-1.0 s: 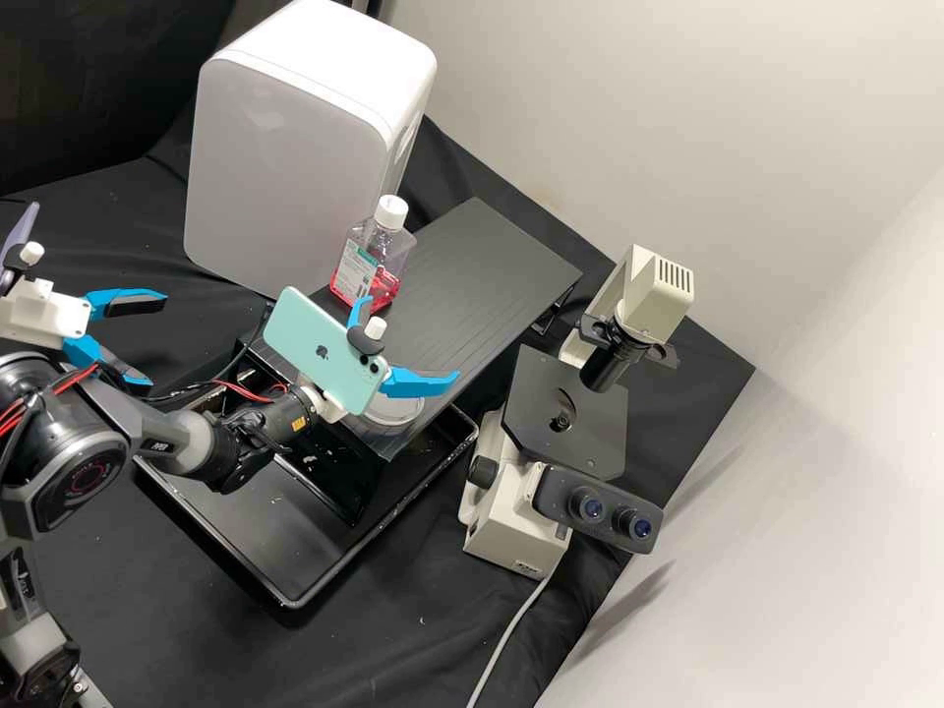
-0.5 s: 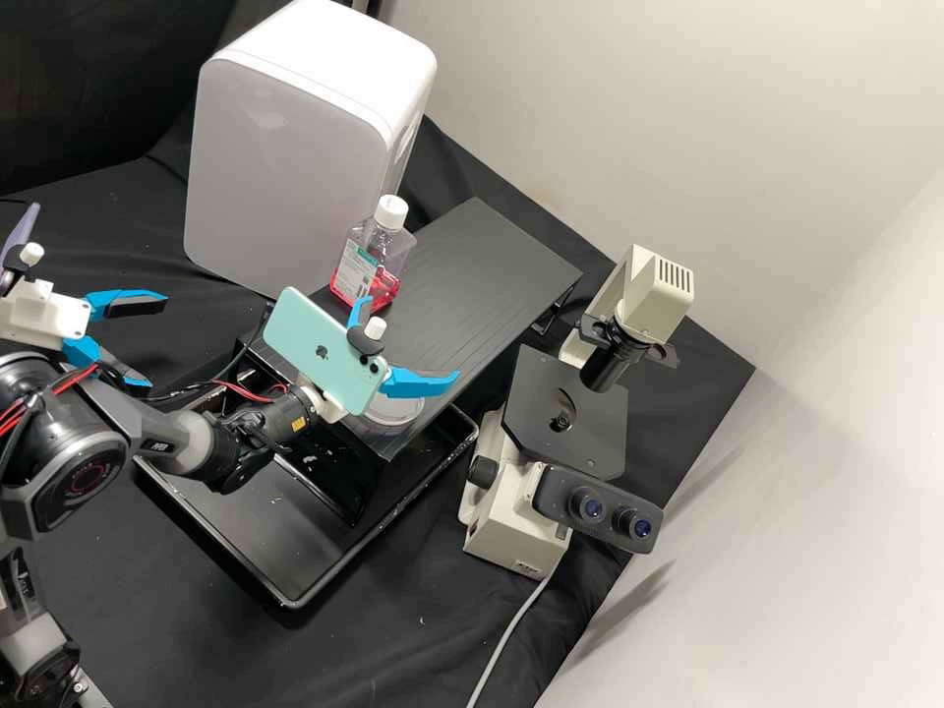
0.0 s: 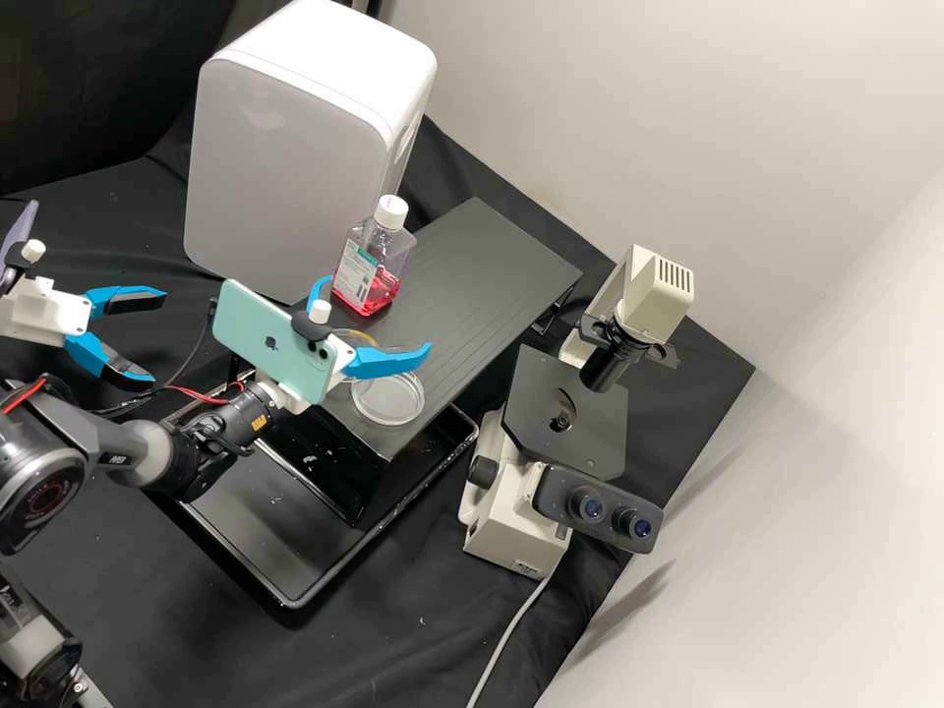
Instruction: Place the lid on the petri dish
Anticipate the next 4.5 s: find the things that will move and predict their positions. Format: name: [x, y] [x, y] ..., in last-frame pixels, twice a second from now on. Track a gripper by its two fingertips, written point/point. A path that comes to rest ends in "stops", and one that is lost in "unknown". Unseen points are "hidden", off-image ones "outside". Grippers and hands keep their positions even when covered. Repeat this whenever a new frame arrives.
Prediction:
clear round petri dish lid: [344, 355] [344, 355] [344, 355] [344, 355] [344, 355] [345, 356] [352, 359] [357, 361] [367, 367] [378, 375]
robot's right gripper: [423, 350]/[331, 283] [394, 393]/[307, 328] [392, 392]/[305, 327] [383, 374]/[320, 329] [384, 374]/[321, 329] [388, 376]/[326, 331] [408, 394]/[348, 338] [406, 413]/[348, 355] [416, 427]/[361, 364] [419, 432]/[366, 367]

